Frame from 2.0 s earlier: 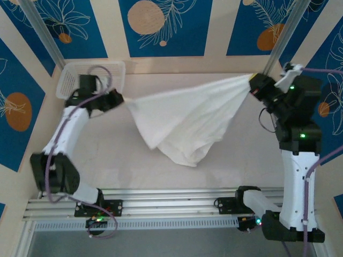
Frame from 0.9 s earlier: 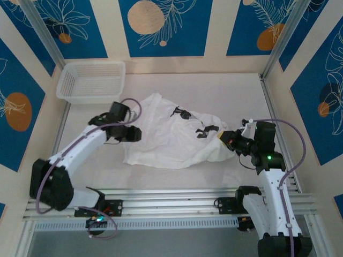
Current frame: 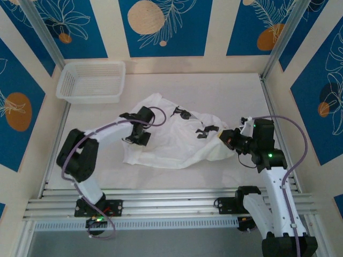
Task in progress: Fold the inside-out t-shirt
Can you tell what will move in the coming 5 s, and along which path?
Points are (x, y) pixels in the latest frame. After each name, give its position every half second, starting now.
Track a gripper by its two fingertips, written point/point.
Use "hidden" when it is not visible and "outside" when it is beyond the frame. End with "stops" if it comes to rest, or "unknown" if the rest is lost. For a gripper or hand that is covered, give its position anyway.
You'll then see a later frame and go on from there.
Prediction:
white t-shirt: (173, 137) (182, 123) (188, 126) (190, 129) (186, 137) (186, 137) (185, 137) (184, 116) (182, 75) (185, 88) (187, 111)
robot's left gripper: (140, 141)/(140, 141) (115, 99)/(115, 99) (116, 94)/(116, 94) (123, 128)/(123, 128) (119, 123)/(122, 122) (120, 129)/(126, 128) (125, 130)/(126, 130) (121, 105)/(121, 105) (60, 28)/(60, 28) (46, 19)/(46, 19) (81, 37)/(81, 37)
robot's right gripper: (219, 135)/(219, 135) (250, 107)/(250, 107) (263, 91)/(263, 92) (247, 110)/(247, 111) (232, 113)/(232, 113) (225, 113)/(226, 113) (226, 113)/(227, 113) (234, 90)/(235, 90) (291, 15)/(291, 16) outside outside

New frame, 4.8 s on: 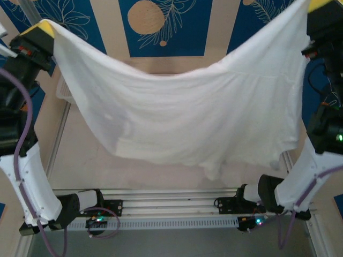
white t-shirt: (190, 107) (182, 118) (200, 125) (200, 125) (199, 125) stops
robot's left gripper: (48, 22)/(48, 22) (123, 62)/(123, 62) (126, 63)/(135, 59) (155, 131)/(164, 133) (146, 145)/(154, 147) (133, 146)/(134, 146) (135, 150)/(140, 151) (137, 154)/(144, 154) (138, 151)/(138, 151) (138, 144)/(138, 144) (131, 140)/(131, 140)
robot's right gripper: outside (240, 19)/(240, 20) (235, 47)/(240, 56) (254, 122)/(256, 135) (241, 152)/(241, 153) (229, 138)/(229, 139) (236, 152)/(239, 158) (228, 151)/(233, 158) (174, 152)/(182, 151) (155, 154)/(162, 151) (160, 151)/(163, 149)

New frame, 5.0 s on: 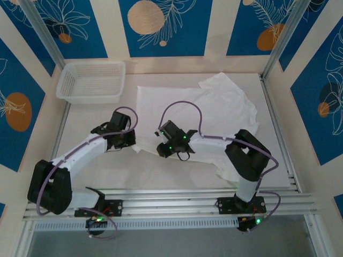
robot's left gripper: (131, 140)/(131, 140) (132, 139)/(132, 139) (115, 136)/(120, 134) (136, 146)/(142, 145) (142, 153)/(154, 147) (135, 137)/(135, 137) (138, 133)/(140, 133) (143, 137)/(147, 136) stops
robot's right gripper: (160, 151)/(163, 149) (151, 152)/(159, 142) (164, 142)/(164, 142) (162, 144)/(162, 143) (158, 141)/(158, 141) (159, 137)/(164, 139) (216, 138)/(222, 146) (222, 169)/(223, 170) (187, 141)/(193, 144) (204, 145)/(211, 149) (183, 159)/(192, 158)

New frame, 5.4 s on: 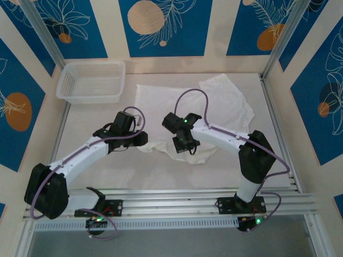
white t-shirt: (193, 119) (192, 117) (192, 117) (192, 117) (192, 117) (192, 117) (191, 116) (191, 115) (191, 115) (192, 113) (194, 108)
robot's left gripper: (142, 139)/(146, 139) (141, 139)/(145, 139) (141, 140)/(146, 139) (141, 139)/(146, 139) (141, 139)/(146, 139) (141, 139)/(146, 139) (140, 140)/(146, 140) (143, 152)/(146, 152) (146, 154)/(152, 151) (131, 133)/(131, 133) (125, 117)/(125, 117)
robot's right gripper: (187, 147)/(187, 147) (183, 128)/(190, 126) (189, 144)/(196, 145) (187, 138)/(193, 141) (186, 138)/(190, 142) (186, 137)/(187, 138) (216, 122)/(216, 122) (229, 121)/(229, 122) (228, 122)/(228, 123) (244, 114)/(244, 114) (253, 108)/(253, 109)

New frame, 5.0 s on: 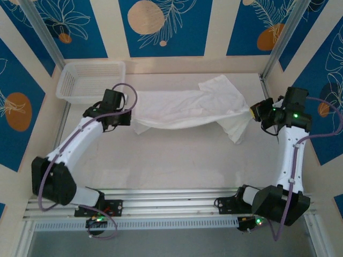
robot's left gripper: (126, 117)/(126, 117) (126, 108)/(131, 107) (139, 111)/(146, 111) (137, 114)/(140, 114) (133, 112)/(134, 112) (139, 115)/(143, 114) (135, 116)/(139, 115) (138, 113)/(140, 111) (140, 114)/(141, 114) (132, 95)/(132, 95) (120, 90)/(122, 89)
robot's right gripper: (252, 109)/(252, 110) (245, 114)/(245, 114) (231, 114)/(231, 114) (232, 114)/(233, 114) (238, 114)/(238, 114) (238, 114)/(238, 115) (238, 115)/(238, 116) (237, 115)/(237, 116) (237, 115)/(237, 116) (243, 104)/(243, 105) (245, 98)/(245, 98)

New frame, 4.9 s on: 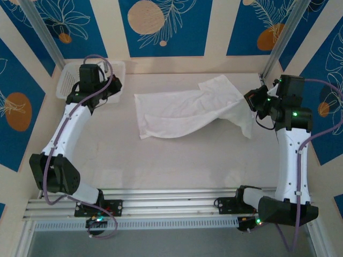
white t-shirt: (196, 109) (196, 114) (196, 114) (195, 112) (195, 104) (194, 96) (196, 80) (197, 97) (192, 59) (187, 74) (183, 103)
robot's left gripper: (120, 83)/(120, 83) (137, 113)/(141, 111) (144, 114)/(148, 112) (147, 114)/(149, 113) (149, 113)/(149, 113) (129, 67)/(129, 67) (57, 30)/(57, 30) (87, 19)/(87, 19) outside (130, 98)/(130, 98) (135, 126)/(135, 126)
robot's right gripper: (246, 96)/(246, 96) (240, 111)/(240, 111) (240, 111)/(240, 111) (240, 111)/(240, 111) (240, 111)/(240, 111) (259, 75)/(259, 76) (296, 36)/(297, 36) outside outside (232, 95)/(232, 95) (226, 121)/(226, 121)

